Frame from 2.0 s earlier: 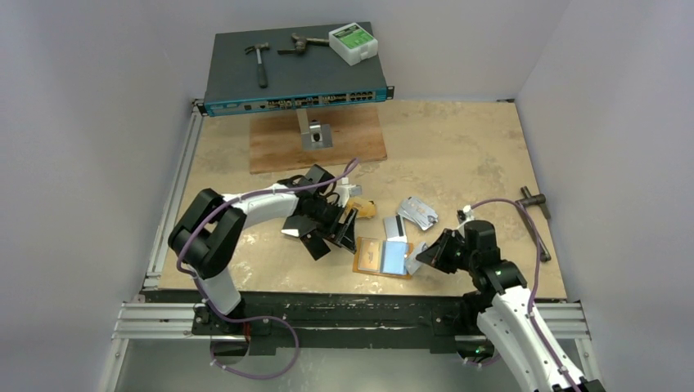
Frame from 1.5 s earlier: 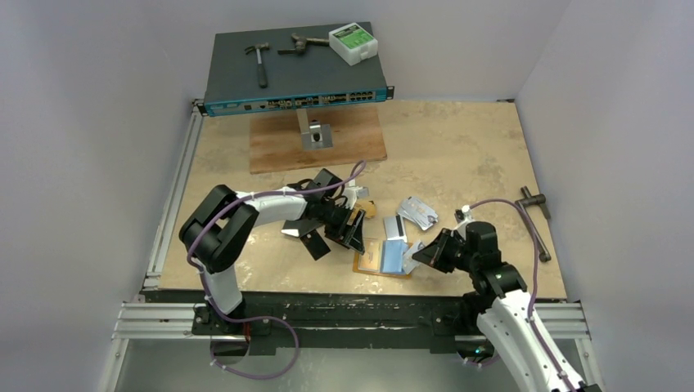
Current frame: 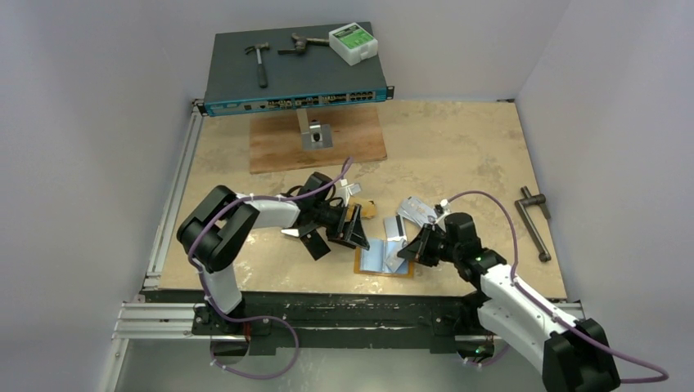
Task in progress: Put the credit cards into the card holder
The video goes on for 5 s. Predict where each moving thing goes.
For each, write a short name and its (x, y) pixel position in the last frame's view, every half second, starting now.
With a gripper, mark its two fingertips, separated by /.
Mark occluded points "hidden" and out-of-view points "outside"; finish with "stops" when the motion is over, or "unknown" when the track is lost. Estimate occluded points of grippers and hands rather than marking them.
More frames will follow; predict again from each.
robot's left gripper: (356, 246)/(369, 247) (355, 249)/(366, 250) (355, 250)/(369, 253) (360, 248)/(373, 251) (367, 249)/(371, 250) stops
robot's right gripper: (398, 253)/(399, 254) (399, 255)/(400, 255) (401, 264)/(402, 264) (400, 266)/(401, 266) (397, 267)/(399, 268) stops

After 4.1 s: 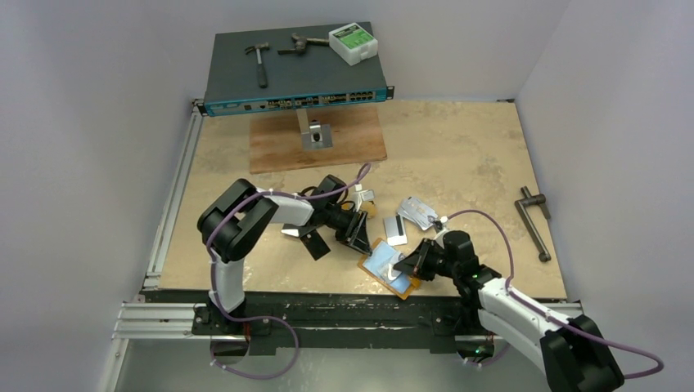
orange card holder with blue sleeves: (389, 269) (390, 268) (385, 268) (379, 267) stops
robot's left gripper: (368, 252)/(372, 253) (368, 253)/(369, 253) (364, 252)/(365, 252) (357, 250)/(357, 250) (356, 249)/(357, 249) stops
robot's right gripper: (395, 267)/(396, 267) (396, 267)/(396, 267) (395, 270)/(396, 271) (387, 274)/(388, 274) (384, 273)/(384, 273) (383, 270)/(384, 271) (384, 267)/(385, 268) (376, 258)/(386, 265) (375, 255)/(389, 264) (370, 256)/(382, 263) (389, 271)/(391, 273)

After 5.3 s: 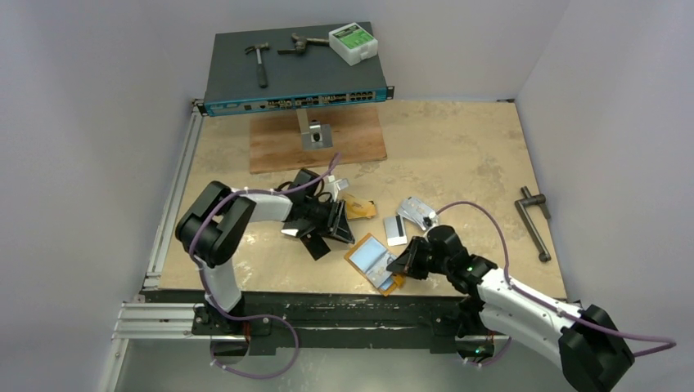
silver credit card: (381, 270) (368, 251) (356, 232) (356, 225) (356, 219) (356, 212) (379, 256) (386, 278) stops
robot's left gripper: (348, 240)/(354, 240) (332, 212)/(340, 226) (340, 219)/(337, 231) (342, 225)/(341, 228) (346, 223)/(346, 223) (351, 215)/(351, 217) (342, 232)/(355, 234) (346, 239)/(364, 247) (357, 238)/(371, 244) (358, 240)/(370, 246) (362, 248)/(370, 250)
robot's right gripper: (388, 267)/(389, 268) (373, 247)/(374, 247) (361, 229)/(361, 228) (354, 220)/(355, 220) (356, 221)/(357, 219) (359, 218)/(359, 217) (384, 259)/(384, 259) (390, 280)/(391, 281) stops

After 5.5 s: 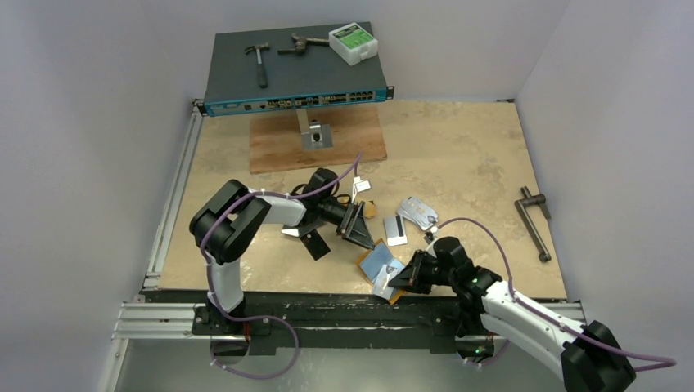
orange card holder with blue sleeves: (384, 271) (383, 271) (382, 272) (383, 272) (387, 285) (385, 279) (374, 263) (373, 259) stops
silver credit card: (385, 282) (385, 282) (385, 282) (385, 283) (384, 286) (383, 280) (371, 264) (374, 257) stops
robot's left gripper: (371, 247)/(375, 247) (373, 249)/(376, 250) (367, 250)/(372, 252) (369, 251)/(371, 252) (371, 261)/(372, 261) (349, 239)/(350, 239) (370, 237)/(371, 237) (363, 252)/(363, 253) stops
robot's right gripper: (390, 284)/(391, 285) (390, 285)/(391, 285) (390, 285)/(391, 286) (390, 285)/(391, 286) (389, 287)/(390, 288) (389, 282)/(390, 282) (376, 263)/(377, 263) (378, 258)/(379, 258) (379, 259)/(380, 259) (378, 258)/(379, 258) (378, 252)/(385, 256)

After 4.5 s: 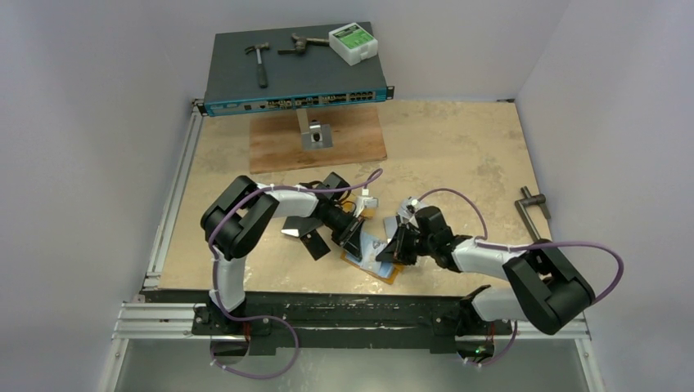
robot's left gripper: (362, 258)/(362, 258) (358, 254)/(359, 254) (351, 241)/(351, 241) (350, 250)/(351, 250) (350, 250)/(351, 250) (351, 251)/(352, 251) (353, 251)/(353, 251) (354, 252)/(354, 252) (356, 254)/(356, 254) (355, 254)/(356, 254) (352, 249)/(352, 249)
robot's right gripper: (378, 257)/(379, 258) (378, 252)/(385, 256) (378, 251)/(388, 256) (373, 253)/(384, 258) (375, 258)/(379, 260) (377, 263)/(379, 264) (379, 263)/(380, 264) (376, 262)/(378, 263) (373, 260)/(381, 265) (363, 263)/(375, 266) (364, 260)/(379, 262)

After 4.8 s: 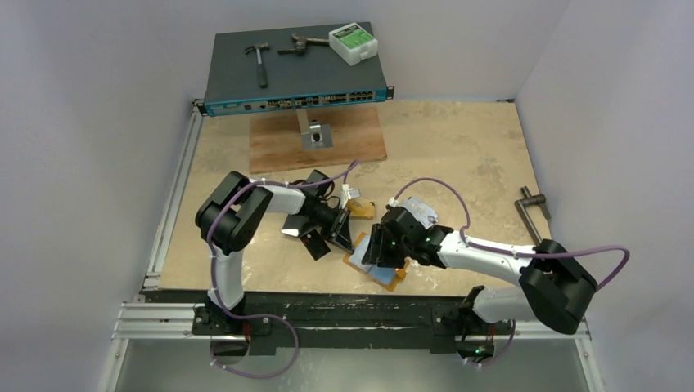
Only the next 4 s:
orange card holder with blue sleeves: (374, 261) (373, 260) (373, 259) (373, 256) (372, 255) (371, 254) (369, 253) (364, 248) (346, 245)
silver credit card: (367, 254) (365, 253) (364, 253) (362, 251) (362, 250) (362, 249) (360, 248) (357, 247) (341, 246)
robot's left gripper: (353, 250)/(354, 250) (352, 248)/(352, 248) (352, 248)/(352, 248) (350, 249)/(351, 249) (347, 242)/(348, 242) (326, 228)/(331, 230) (292, 217)/(298, 219) (291, 218)/(305, 230) (307, 225)/(318, 237)
robot's right gripper: (363, 261)/(377, 264) (367, 259)/(380, 262) (364, 255)/(374, 257) (362, 251)/(373, 252) (377, 246)/(401, 250) (384, 262)/(411, 263) (393, 255)/(400, 255) (393, 245)/(396, 245) (367, 240)/(370, 241)

